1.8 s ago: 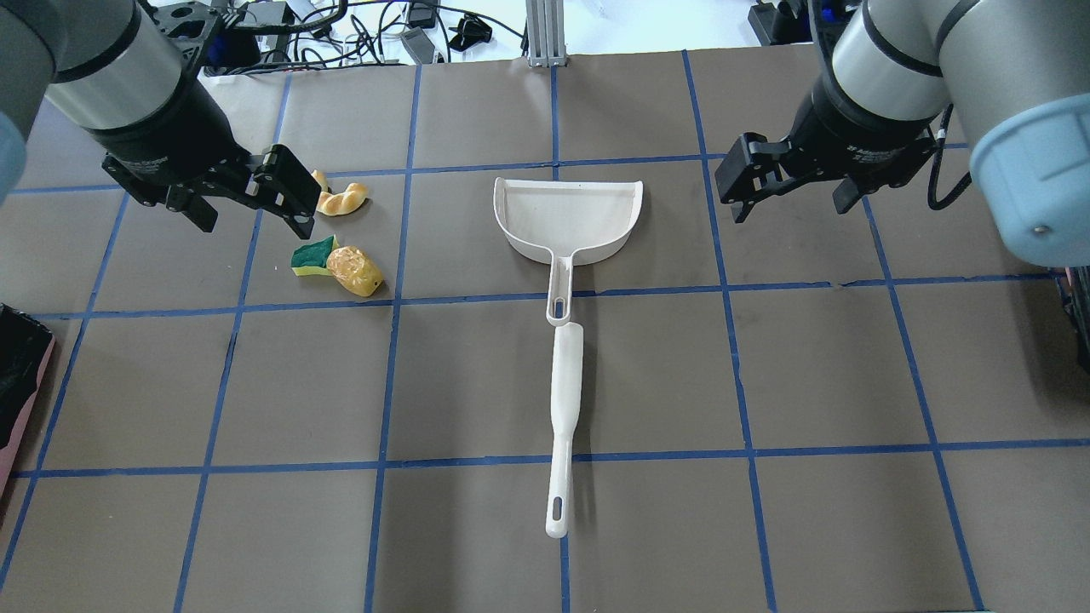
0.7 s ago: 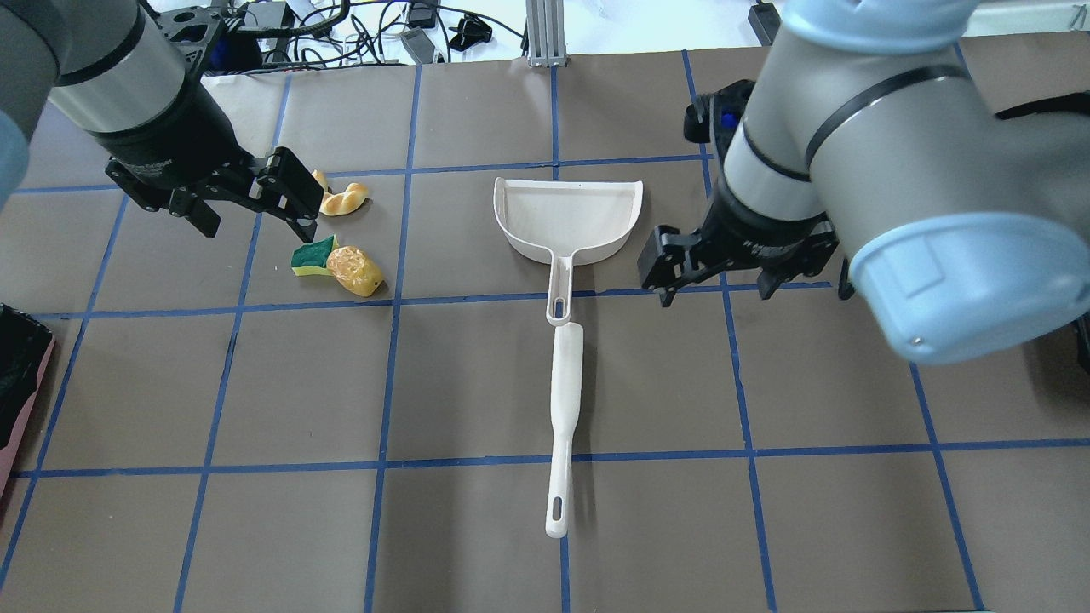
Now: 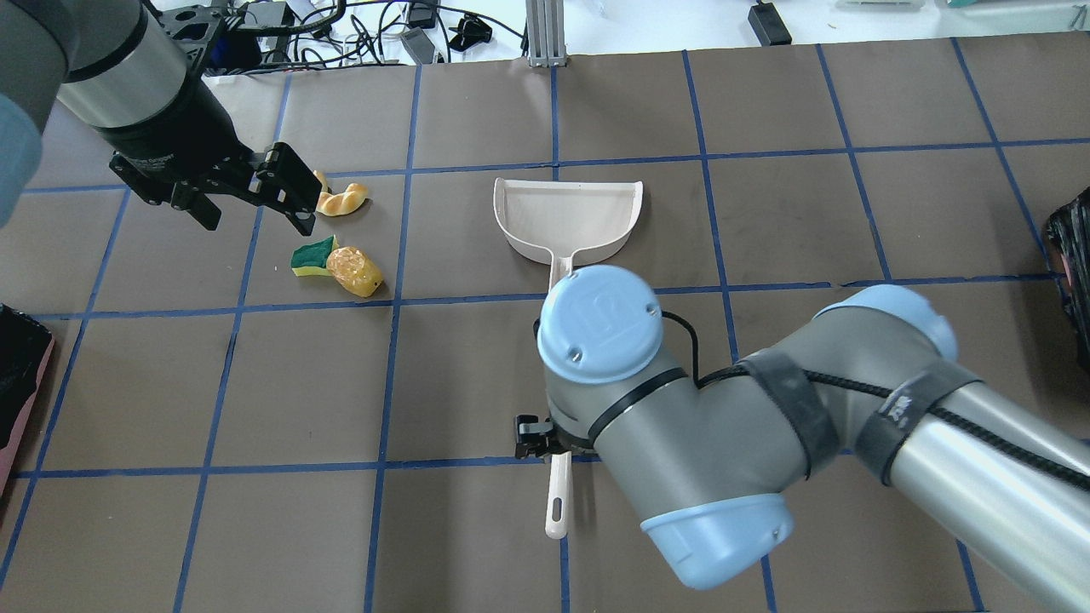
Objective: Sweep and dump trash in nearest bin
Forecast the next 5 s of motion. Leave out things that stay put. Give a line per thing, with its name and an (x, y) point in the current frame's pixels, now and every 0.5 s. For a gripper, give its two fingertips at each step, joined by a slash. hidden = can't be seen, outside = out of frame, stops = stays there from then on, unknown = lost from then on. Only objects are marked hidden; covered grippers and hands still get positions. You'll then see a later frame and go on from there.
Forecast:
white dustpan: (567, 232) (567, 232) (567, 232) (567, 232) (567, 232) (567, 232) (567, 232) (566, 230) (566, 227) (570, 217) (577, 203)
white hand brush: (564, 429) (564, 429) (564, 429) (564, 429) (564, 429) (562, 429) (560, 429) (560, 421) (560, 412) (566, 404) (576, 398)
robot's left gripper: (226, 224)/(311, 228) (270, 191)/(347, 194) (381, 191)/(451, 199) (471, 211)/(536, 220) (520, 241)/(582, 251) (527, 263)/(588, 274) (532, 277)/(586, 287) (533, 285)/(585, 294) (546, 290)/(593, 298) (551, 295)/(585, 300) (572, 280)/(572, 280)
robot's right gripper: (553, 450)/(630, 443) (532, 488)/(601, 479) (538, 496)/(594, 489) (536, 501)/(589, 500) (536, 503)/(586, 504) (546, 507)/(566, 508) (543, 506)/(563, 508) (545, 504)/(565, 506) (549, 492)/(570, 493) (551, 482)/(572, 482) (567, 475)/(589, 474)

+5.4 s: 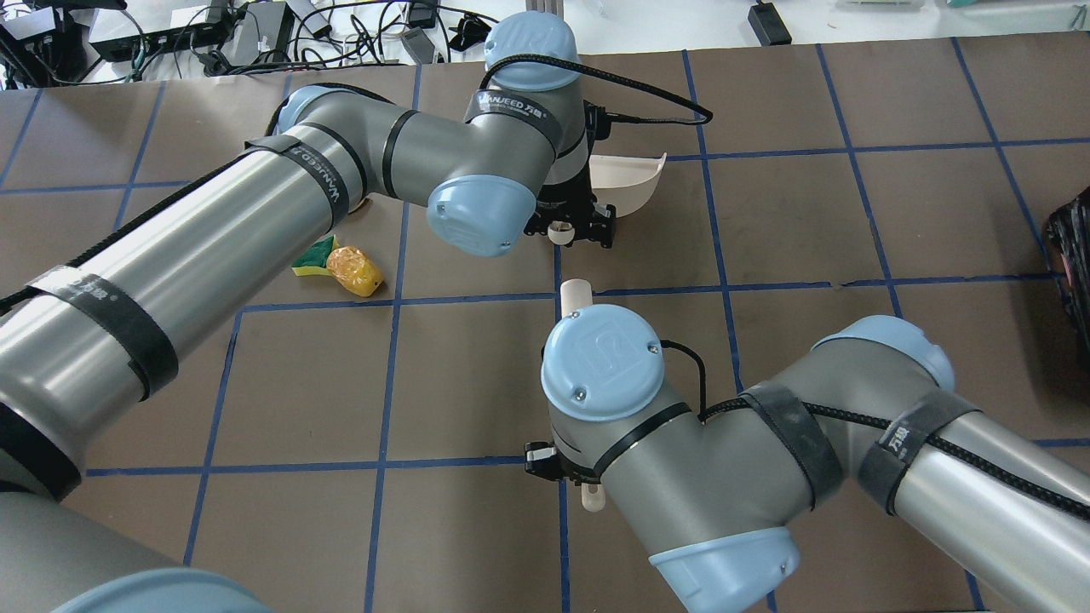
white dustpan: (582, 191) (524, 147) (463, 106) (354, 109) (244, 121) (176, 181) (155, 212) (167, 221) (185, 225) (201, 228) (208, 228)
white hand brush: (584, 392) (581, 388) (576, 384) (554, 365) (529, 345) (490, 329) (446, 319) (352, 315) (342, 325) (331, 332) (321, 312)
robot's left gripper: (573, 245)/(573, 245) (540, 206)/(540, 206) (432, 164)/(432, 164) (282, 156)/(282, 156) (147, 184)/(147, 184) (69, 230)/(69, 230) (58, 236)/(58, 236) (74, 238)/(74, 238) (101, 232)/(101, 232) (119, 228)/(119, 228) (127, 221)/(127, 221)
robot's right gripper: (579, 477)/(601, 476) (580, 477)/(602, 476) (570, 469)/(592, 469) (537, 441)/(558, 443) (480, 413)/(500, 422) (444, 394)/(462, 404) (380, 369)/(395, 382) (292, 364)/(305, 376) (269, 377)/(281, 389) (276, 380)/(288, 391) (265, 364)/(280, 373)

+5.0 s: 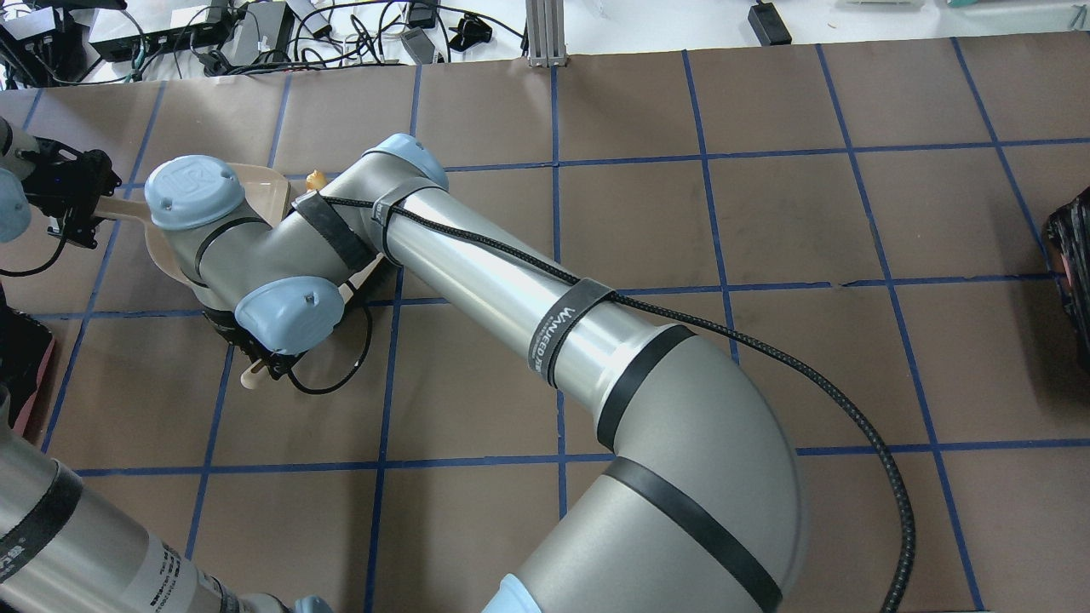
white hand brush: (320, 312) (284, 282) (279, 271) (295, 246) (315, 218) (333, 203) (350, 188) (356, 184) (354, 186) (350, 192) (339, 201)
robot's left gripper: (127, 221)/(127, 221) (132, 219)/(132, 219) (132, 219)/(132, 219) (134, 220)/(134, 220) (139, 225)/(139, 225) stops
robot's right gripper: (264, 364)/(279, 373) (252, 347)/(271, 351) (271, 343)/(290, 339) (280, 342)/(300, 339) (306, 285)/(325, 290) (323, 253)/(340, 261) (324, 237)/(339, 245) (324, 241)/(340, 248) (322, 249)/(338, 256) (319, 252)/(335, 260) (313, 267)/(329, 273)

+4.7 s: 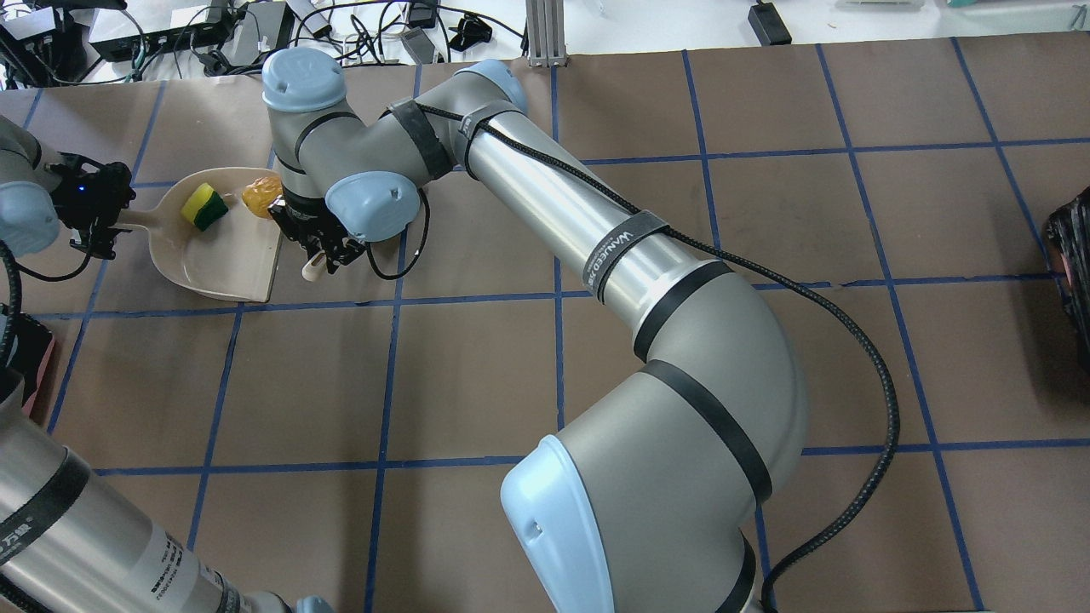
white dustpan: (209, 233) (209, 233) (209, 233) (209, 233) (209, 233) (209, 232) (208, 230) (210, 218) (200, 205) (145, 190) (90, 176)
white hand brush: (347, 198) (331, 204) (303, 217) (274, 232) (245, 246) (279, 230) (336, 219) (444, 273) (533, 327) (543, 377) (553, 427)
green and yellow sponge: (204, 206) (204, 206) (198, 223) (192, 242) (185, 261) (184, 263) (185, 261) (195, 254) (193, 246) (141, 235) (90, 223)
golden bread roll: (266, 198) (264, 198) (245, 208) (223, 221) (201, 233) (198, 233) (198, 231) (203, 224) (196, 216) (144, 204) (92, 193)
small croissant: hidden hidden hidden hidden hidden hidden (245, 199) (244, 186) (231, 172) (169, 156) (106, 140)
robot's left gripper: (142, 233)/(142, 233) (142, 233)/(142, 233) (143, 233)/(143, 233) (143, 233)/(143, 233) (143, 233)/(143, 233) (142, 231)/(142, 231) (134, 227)/(134, 227) (129, 229)/(129, 229) (141, 225)/(141, 225) (116, 225)/(116, 225) (4, 242)/(4, 242)
robot's right gripper: (317, 259)/(333, 267) (312, 276)/(329, 280) (307, 288)/(325, 287) (291, 305)/(308, 300) (266, 317)/(284, 311) (261, 303)/(281, 301) (343, 294)/(364, 293) (455, 334)/(476, 332) (544, 415)/(565, 413) (564, 486)/(585, 484) (556, 508)/(576, 506)

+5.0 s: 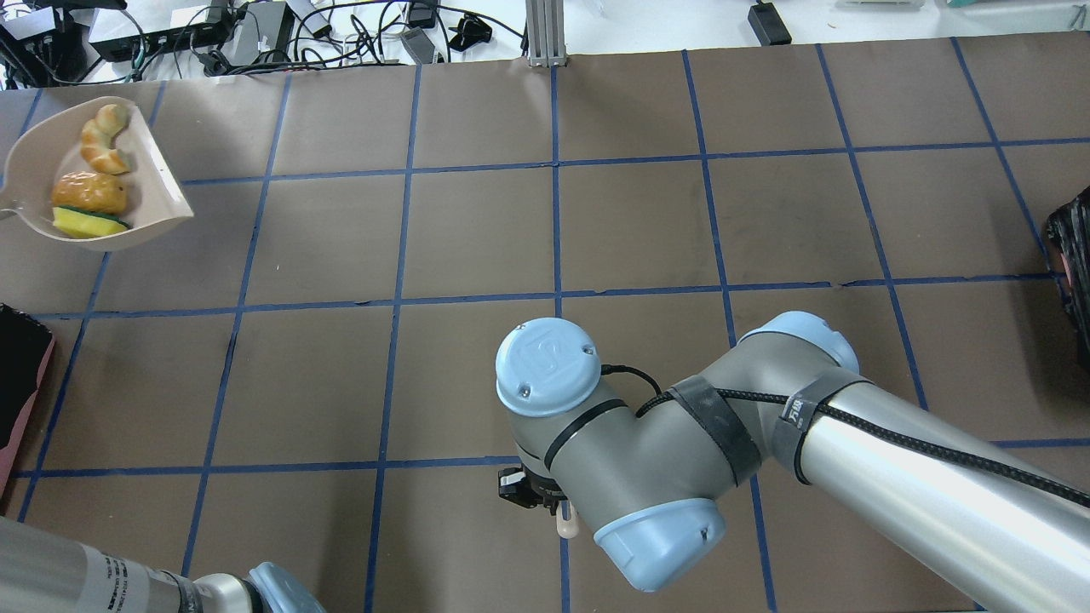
robot's left gripper: (1, 243)/(1, 243) outside outside outside outside outside outside outside outside outside outside
robot's right gripper: (556, 508)/(576, 506) (555, 510)/(576, 509) (556, 511)/(577, 510) (556, 514)/(580, 512) (539, 512)/(595, 508) (535, 501)/(594, 496) (524, 469)/(588, 463) (466, 369)/(549, 365) (486, 333)/(575, 328) (653, 249)/(742, 249) (706, 196)/(799, 197)

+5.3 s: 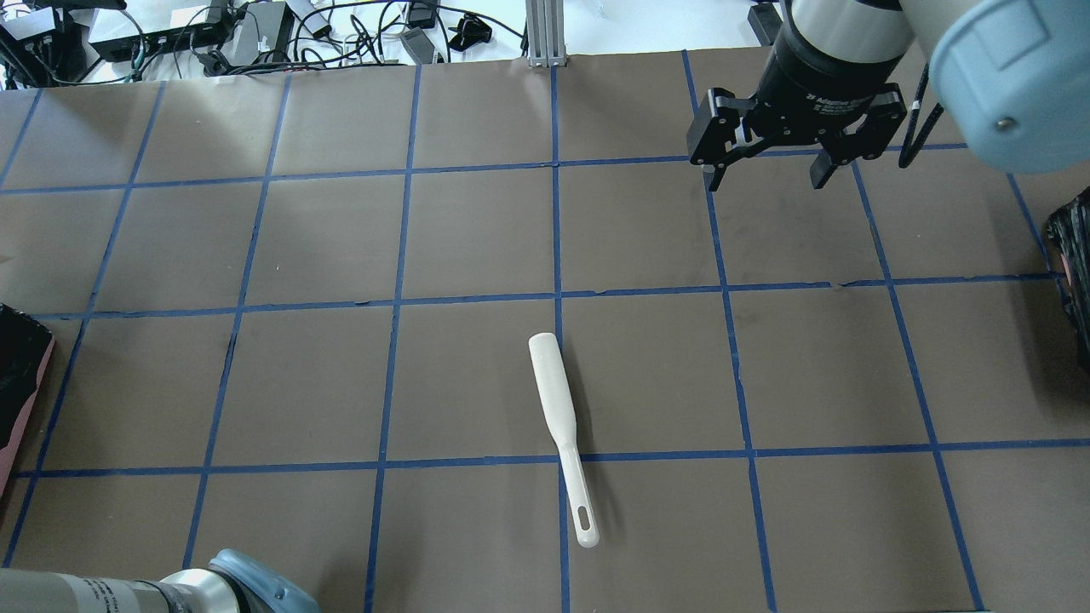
white dustpan: hidden hidden (149, 112) (280, 106) (391, 117) (456, 130) (495, 156) (533, 183) (565, 206) (570, 212) (574, 219)
robot's left gripper: outside outside (83, 180)/(83, 180) (252, 164)/(252, 164) (376, 182)/(376, 182) (473, 203)/(473, 203) (533, 235)/(533, 235) (559, 257)/(559, 257) (566, 273)/(566, 273) (574, 283)/(574, 283) (570, 286)/(584, 286)

